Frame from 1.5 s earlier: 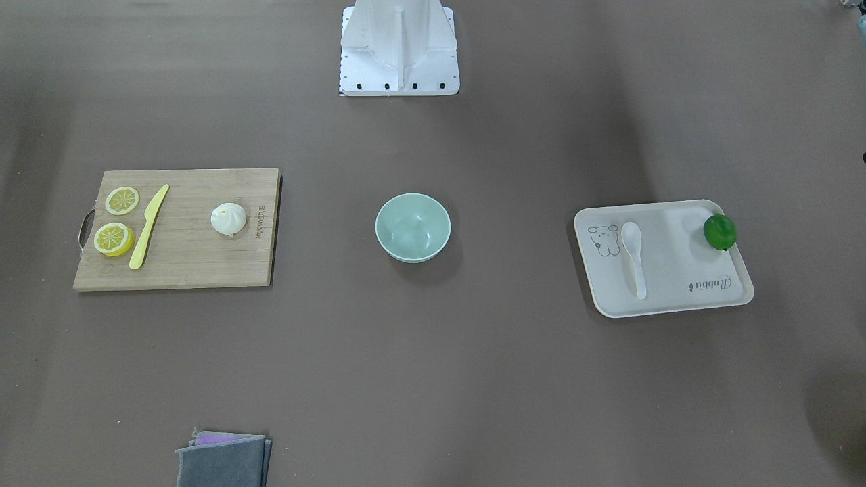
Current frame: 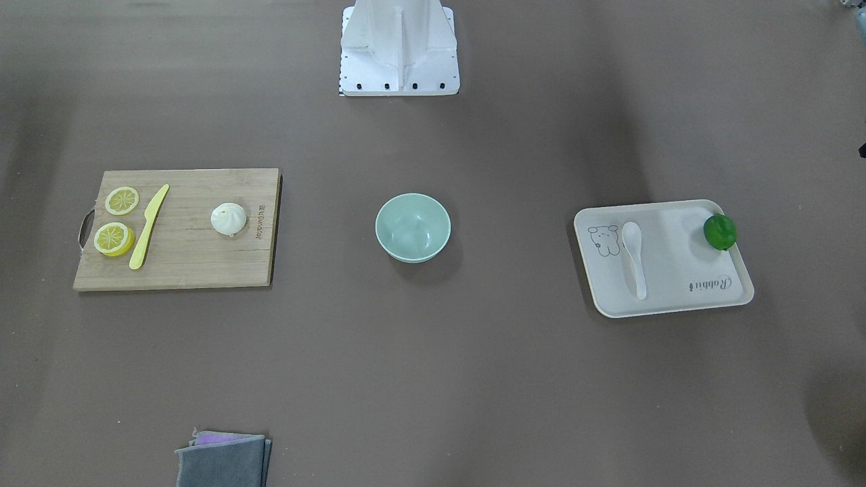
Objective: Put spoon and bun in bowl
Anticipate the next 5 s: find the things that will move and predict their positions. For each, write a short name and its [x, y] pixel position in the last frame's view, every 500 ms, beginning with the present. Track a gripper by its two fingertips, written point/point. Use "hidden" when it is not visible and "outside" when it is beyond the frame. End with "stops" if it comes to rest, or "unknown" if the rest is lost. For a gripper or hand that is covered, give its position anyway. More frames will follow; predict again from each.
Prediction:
white spoon: [633, 257] [633, 257] [633, 257] [633, 257] [633, 257] [633, 257] [631, 257] [615, 256] [600, 255] [538, 247] [463, 237]
robot's left gripper: outside/[865, 155] outside outside/[865, 162] outside/[828, 186] [769, 234]/[720, 228] [691, 261]/[647, 257] [658, 267]/[622, 263] [642, 267]/[632, 266] [622, 262]/[614, 261] [535, 256]/[526, 255] [445, 238]/[436, 238]
robot's right gripper: outside outside outside outside [11, 197]/outside [90, 205]/[36, 219] [128, 205]/[77, 220] [142, 206]/[91, 221] [158, 209]/[107, 223] [190, 210]/[141, 222] [207, 205]/[159, 217]

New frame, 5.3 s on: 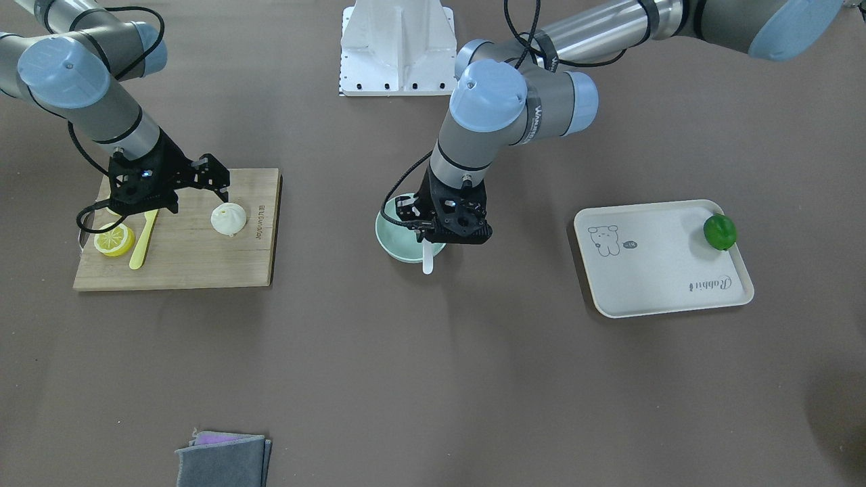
white bun: [229, 218] [229, 218] [229, 218] [231, 220] [299, 214] [371, 206] [412, 202] [408, 209] [404, 216] stops
robot's left gripper: [430, 239]/[421, 239] [437, 255]/[412, 254] [457, 259]/[405, 256] [471, 261]/[418, 257] [541, 260]/[488, 251] [672, 261]/[621, 245] [696, 261]/[645, 246] [730, 263]/[677, 248] [839, 251]/[783, 236] outside/[843, 197] outside
robot's right gripper: [225, 201]/[179, 210] [240, 199]/[198, 208] [236, 210]/[206, 216] [236, 218]/[220, 221] [268, 207]/[259, 209] [383, 192]/[378, 193] [415, 202]/[398, 203] [341, 202]/[291, 206] [192, 196]/[138, 203] [55, 189]/outside outside

